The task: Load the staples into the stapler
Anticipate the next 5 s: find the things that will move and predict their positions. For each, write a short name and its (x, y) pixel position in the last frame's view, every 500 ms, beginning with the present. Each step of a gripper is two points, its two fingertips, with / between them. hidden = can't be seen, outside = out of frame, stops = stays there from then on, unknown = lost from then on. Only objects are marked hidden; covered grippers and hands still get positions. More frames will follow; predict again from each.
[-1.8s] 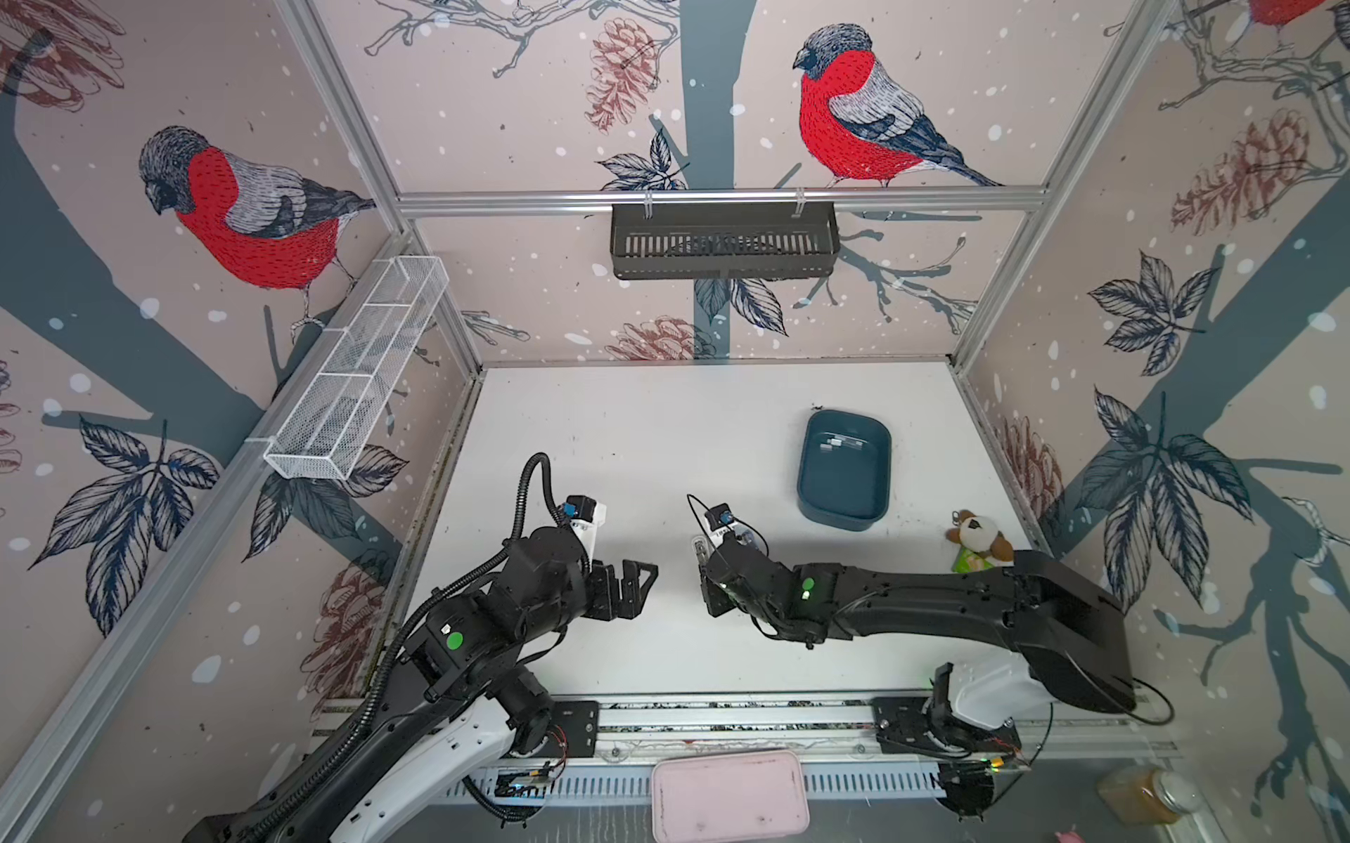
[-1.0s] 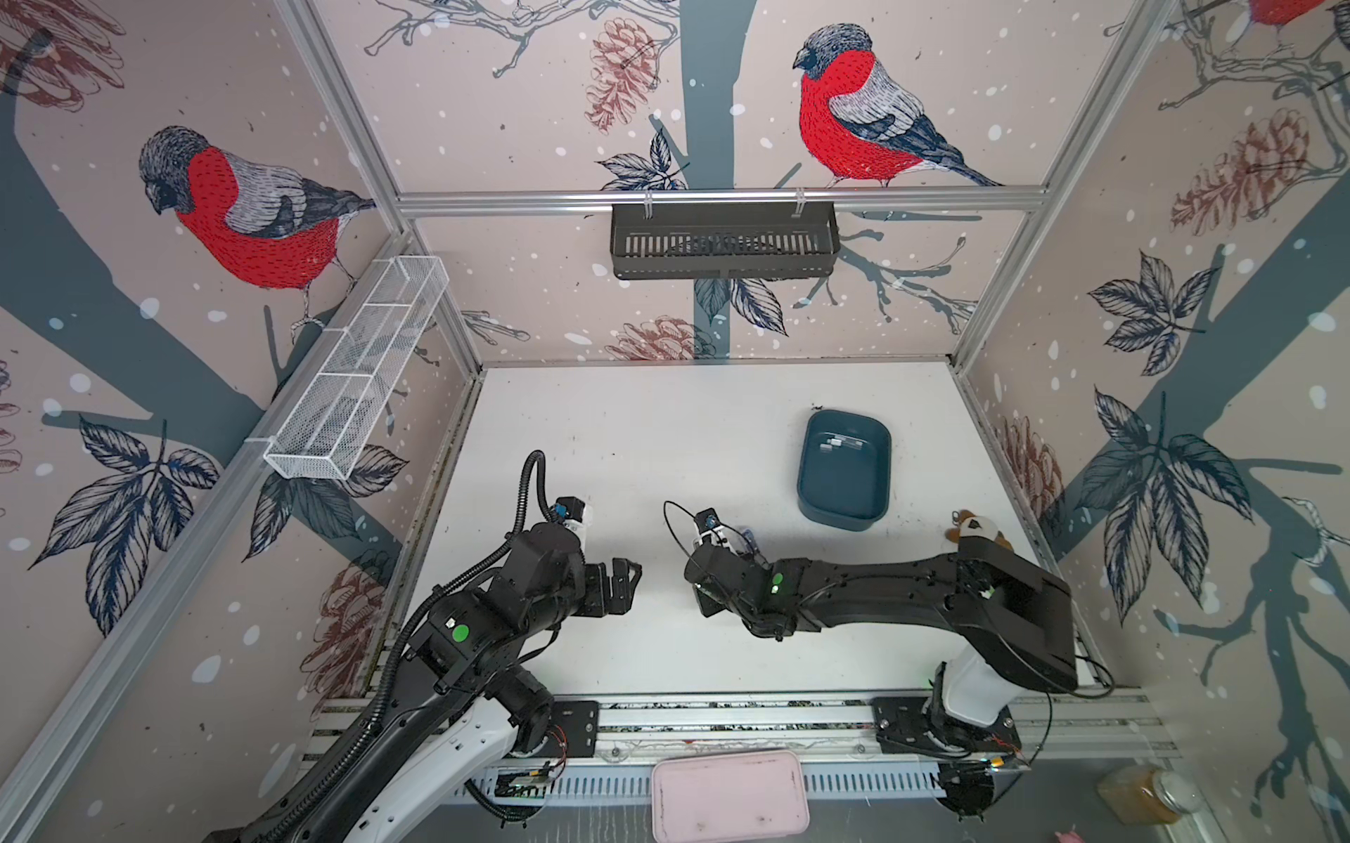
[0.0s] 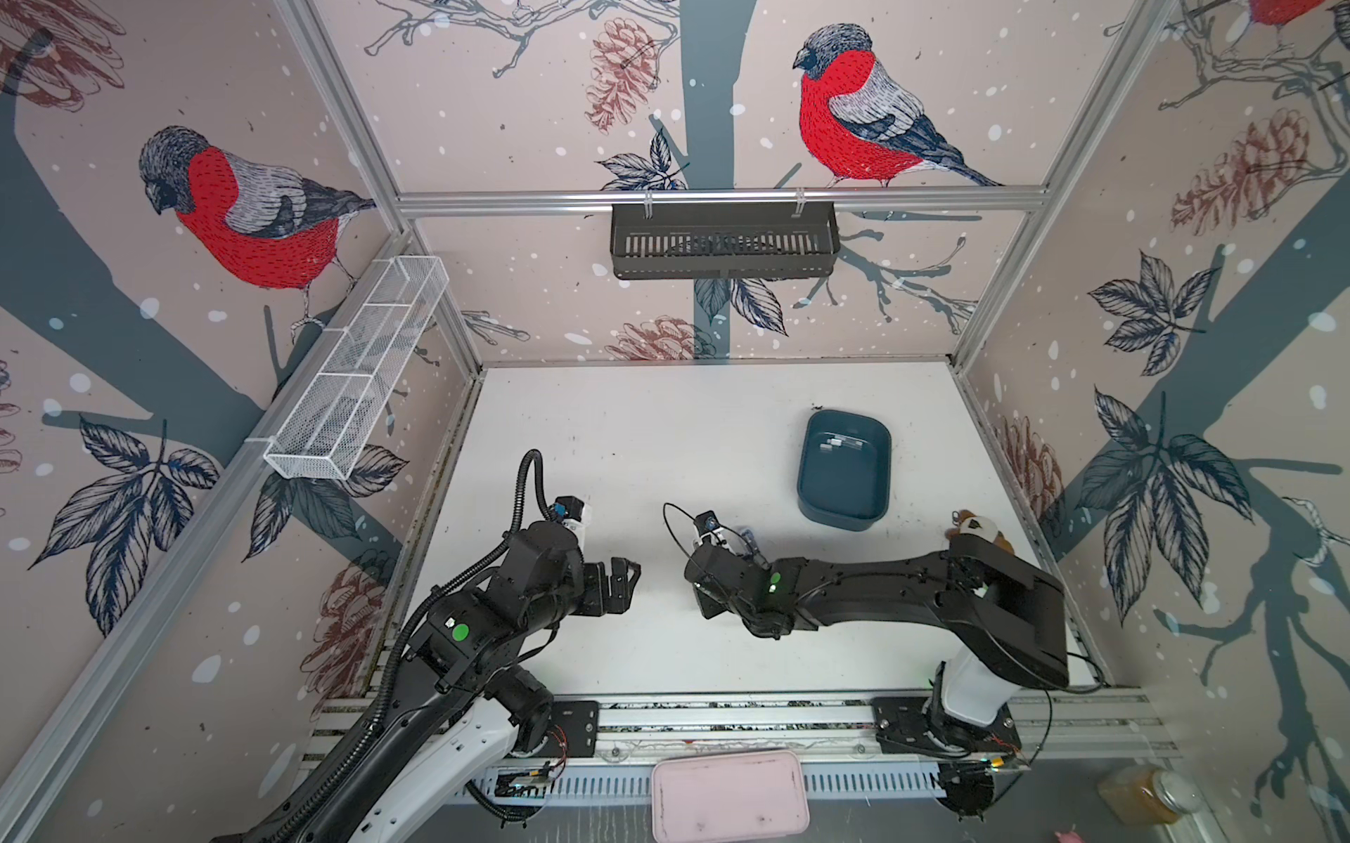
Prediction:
robot's left gripper: (584, 568)/(638, 569) (584, 568)/(638, 569) (585, 568)/(639, 570) (586, 569)/(640, 571) (586, 569)/(640, 570) (586, 569)/(640, 570) (586, 569)/(639, 570) (586, 569)/(639, 570) (586, 569)/(639, 570) (600, 561)/(651, 565) (638, 575)/(680, 571)
robot's right gripper: (702, 575)/(708, 572) (702, 575)/(708, 573) (703, 576)/(708, 573) (705, 576)/(710, 573) (707, 578)/(712, 575) (705, 573)/(711, 570) (706, 575)/(712, 572) (706, 578)/(712, 575) (702, 581)/(717, 573) (708, 559)/(719, 554) (723, 564)/(733, 559)

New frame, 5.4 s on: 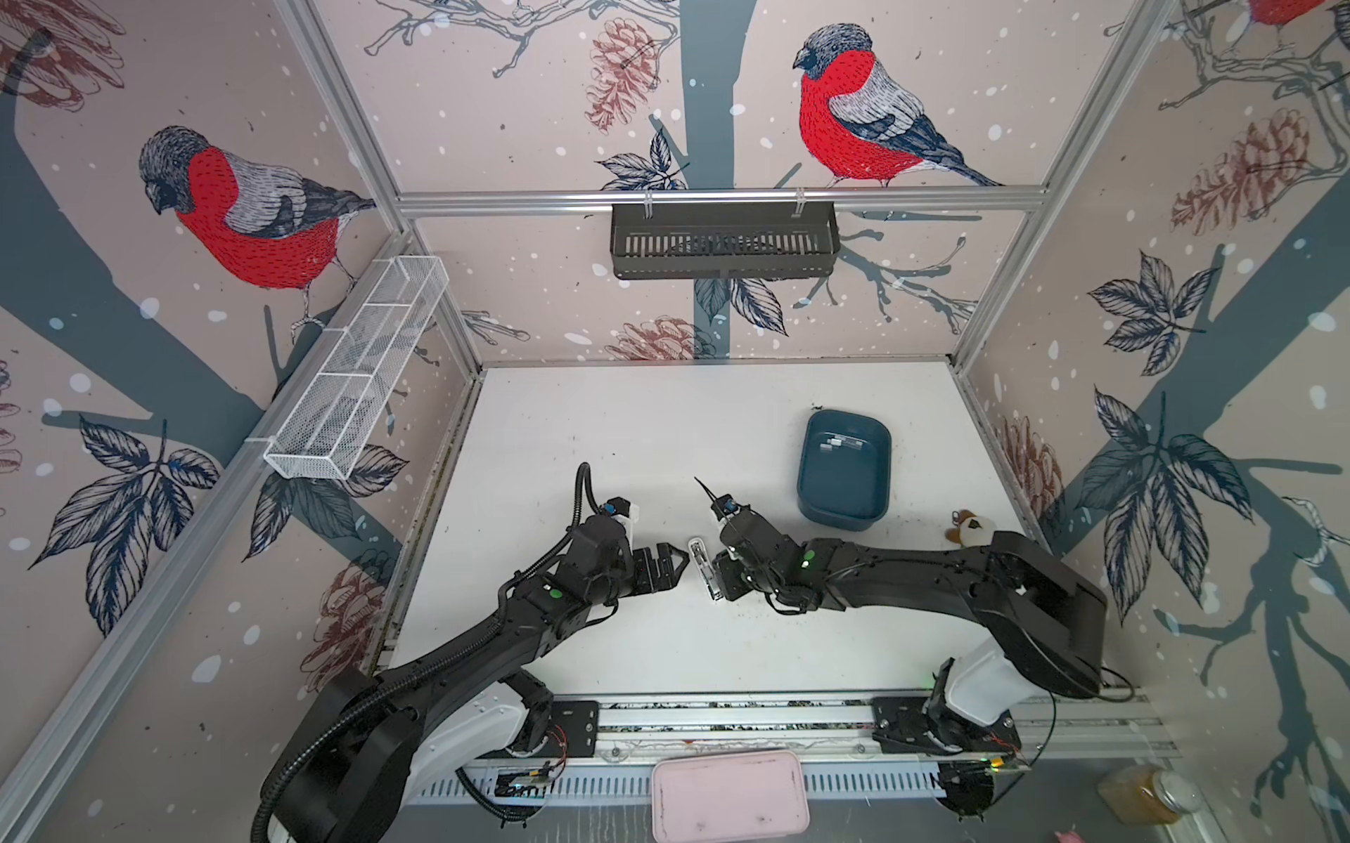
robot's left gripper: (646, 566)/(687, 558) (642, 568)/(682, 557) (643, 570)/(683, 560) (685, 541)/(724, 543) (713, 521)/(752, 525) (732, 525)/(768, 531) (739, 537)/(773, 544) (741, 539)/(774, 546) (745, 545)/(775, 553) (755, 557)/(779, 563) (740, 551)/(770, 556)
robot's right gripper: (713, 565)/(723, 560) (706, 574)/(716, 568) (709, 574)/(718, 568) (760, 558)/(770, 554) (796, 581)/(807, 579) (781, 577)/(790, 577) stops

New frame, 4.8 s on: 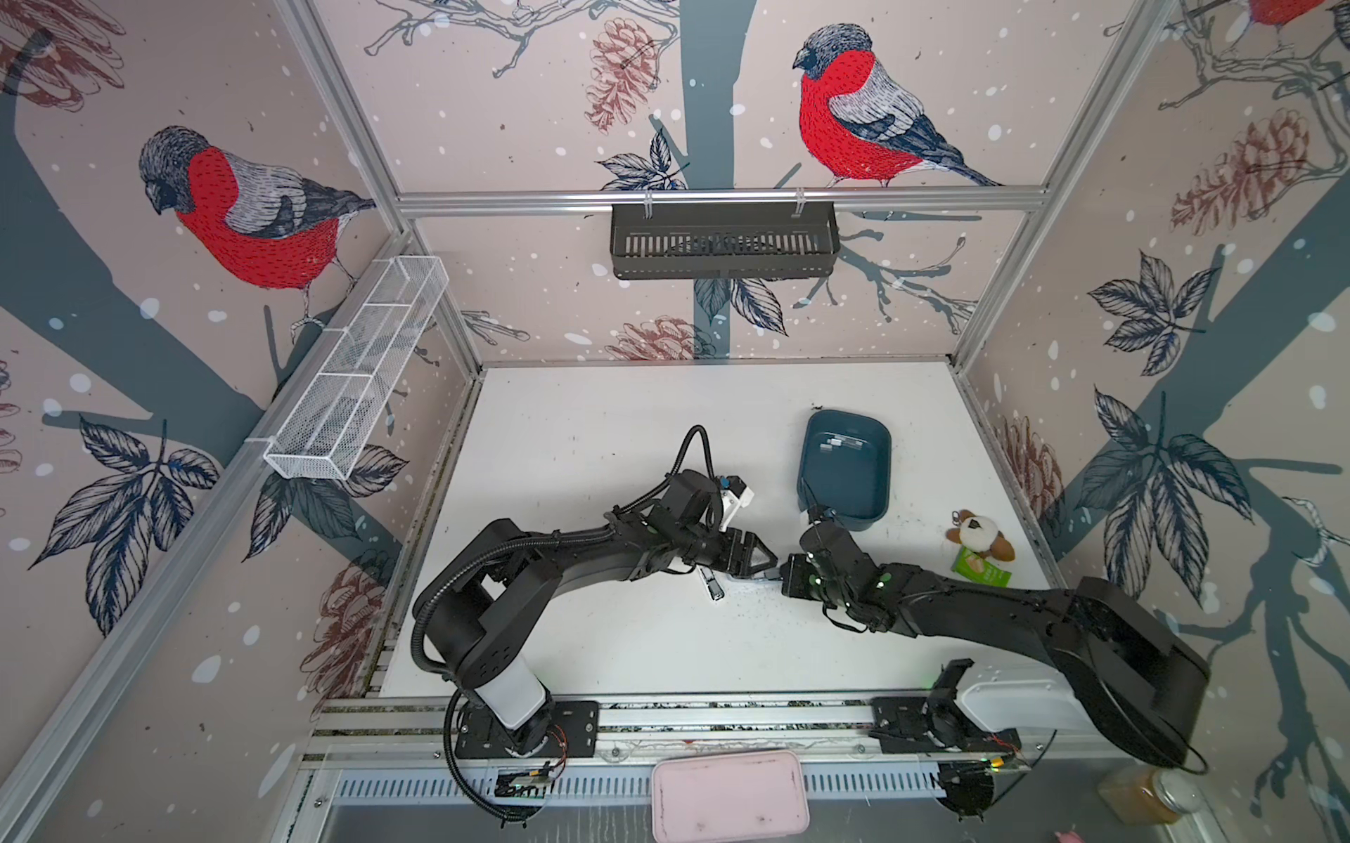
robot's left gripper: (751, 558)/(776, 563) (720, 573)/(754, 576) (736, 573)/(763, 574) (754, 569)/(778, 572) (738, 574)/(764, 578) (729, 576)/(754, 579) (732, 571)/(757, 573) (749, 560)/(773, 563) (756, 572)/(778, 574) stops

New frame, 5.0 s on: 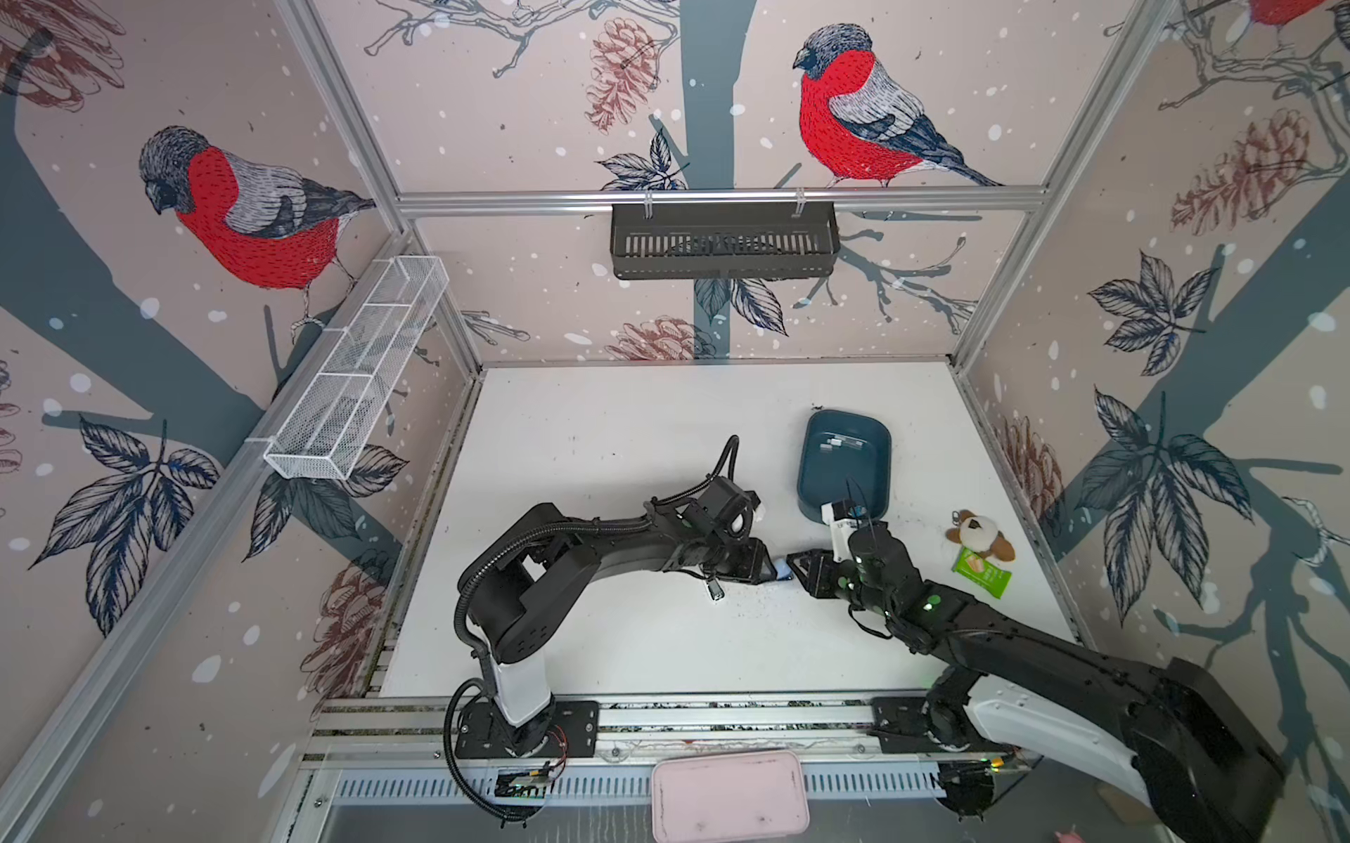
robot's left gripper: (759, 575)/(776, 577) (758, 576)/(776, 578) (754, 578)/(771, 581) (758, 567)/(775, 570) (686, 543)/(718, 542) (674, 548)/(709, 546) (674, 549)/(707, 547) (674, 550)/(704, 548) (675, 552)/(702, 550) (670, 571)/(694, 568) (678, 581)/(699, 577)
robot's right gripper: (787, 559)/(799, 559) (782, 563)/(793, 564) (783, 558)/(792, 558) (785, 555)/(796, 555) (754, 574)/(766, 572) (717, 593)/(729, 591) (717, 591)/(726, 590) (721, 581)/(730, 580) stops

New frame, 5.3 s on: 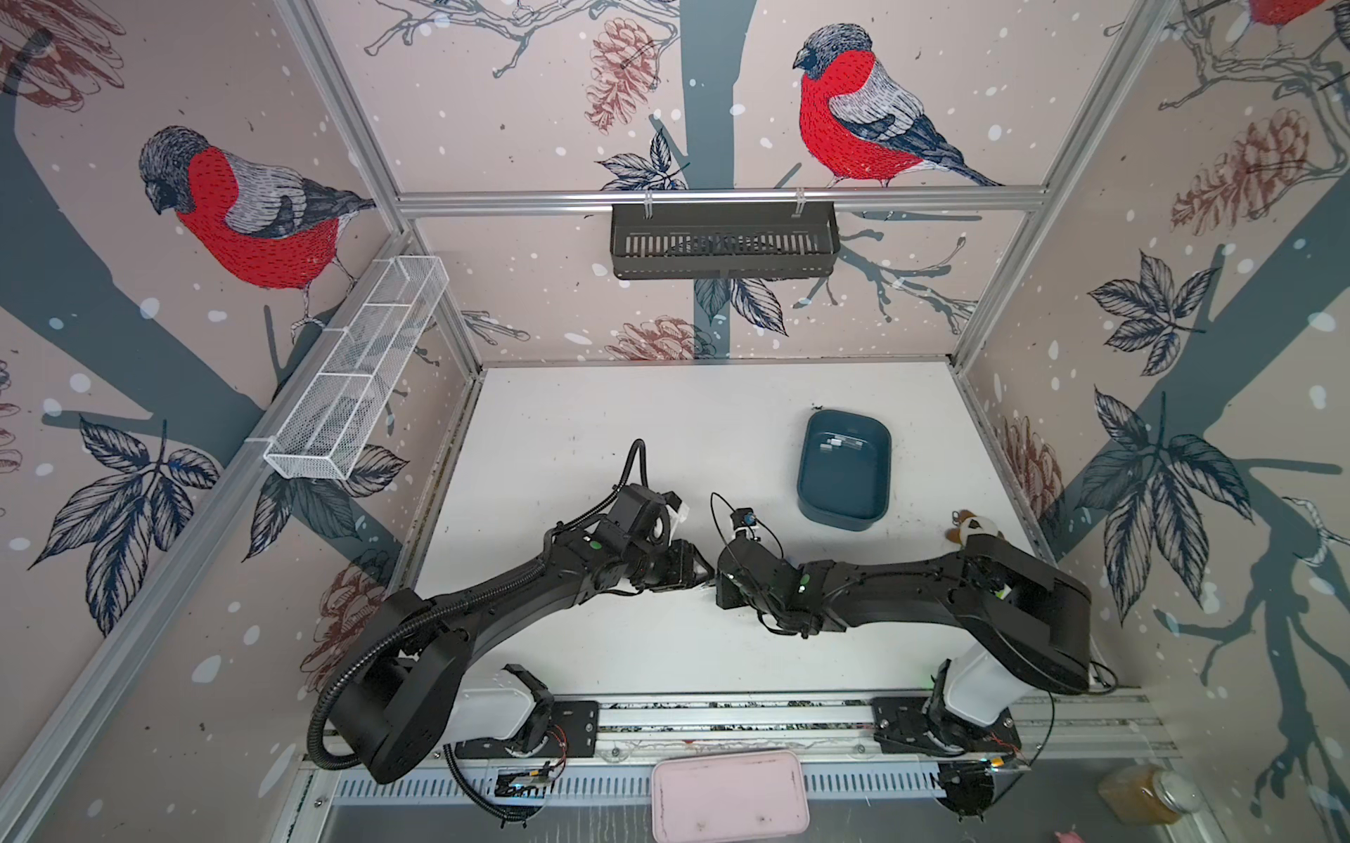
robot's left gripper: (696, 577)/(713, 575) (712, 573)/(727, 572) (696, 574)/(734, 590) (712, 579)/(740, 603) (708, 590)/(725, 604) (712, 586)/(722, 595) (722, 579)/(732, 587) (728, 581)/(738, 589) (729, 581)/(738, 589) (708, 586)/(720, 595) (686, 545)/(731, 570)
robot's right gripper: (721, 574)/(722, 573) (726, 579)/(732, 578) (749, 566)/(757, 565) (753, 566)/(760, 565) (752, 571)/(759, 570) (736, 572)/(754, 573) (724, 568)/(748, 575) (728, 562)/(741, 566) (729, 557)/(749, 563) (783, 513)/(822, 517) (880, 484)/(931, 499)

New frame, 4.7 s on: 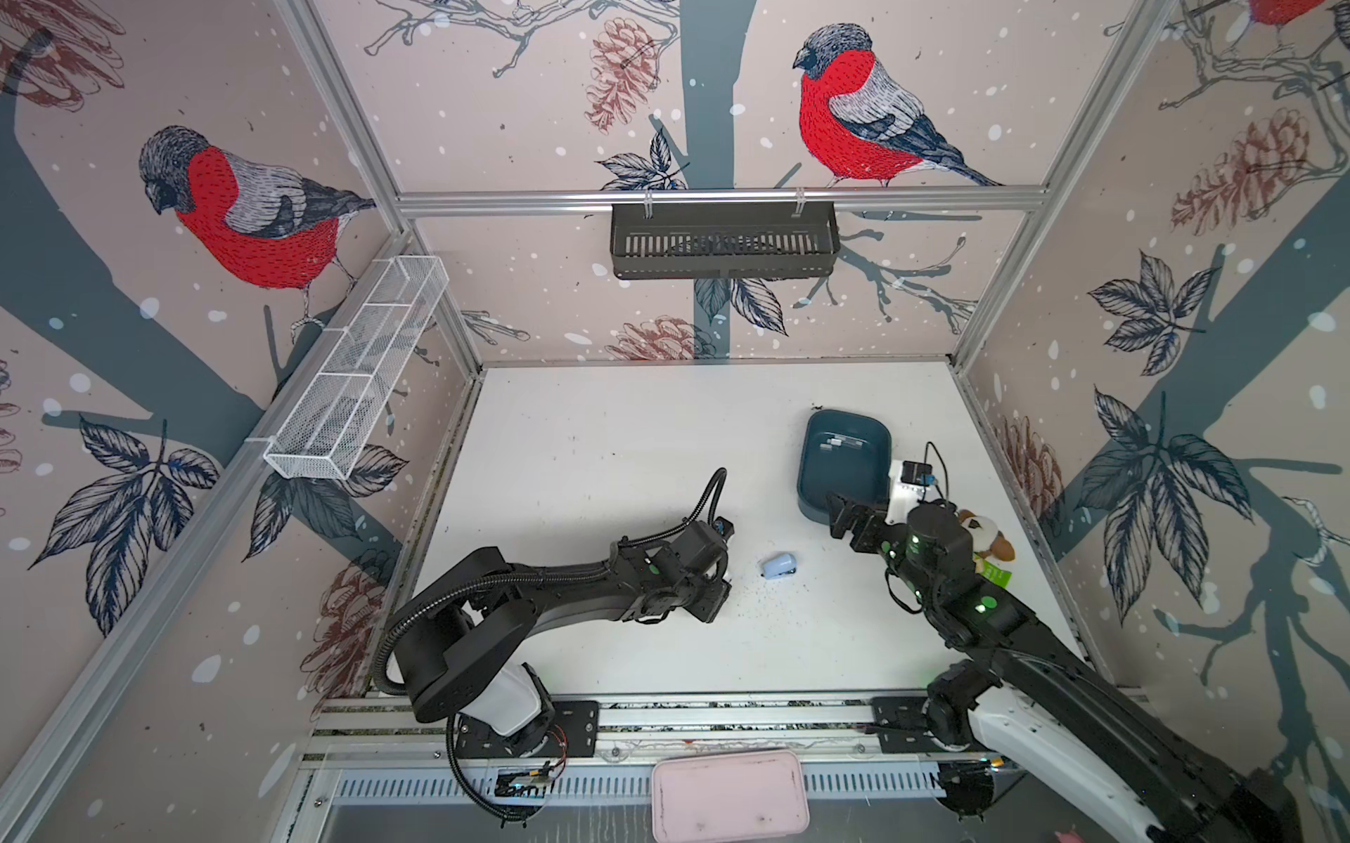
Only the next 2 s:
robot's left gripper: (700, 579)/(726, 597) (634, 507)/(683, 516) (542, 493)/(593, 482) (518, 505)/(572, 500) (529, 481)/(581, 481)
robot's right gripper: (827, 494)/(873, 500) (908, 487)/(963, 506) (905, 495)/(960, 507) (884, 479)/(937, 482) (878, 471)/(929, 471)

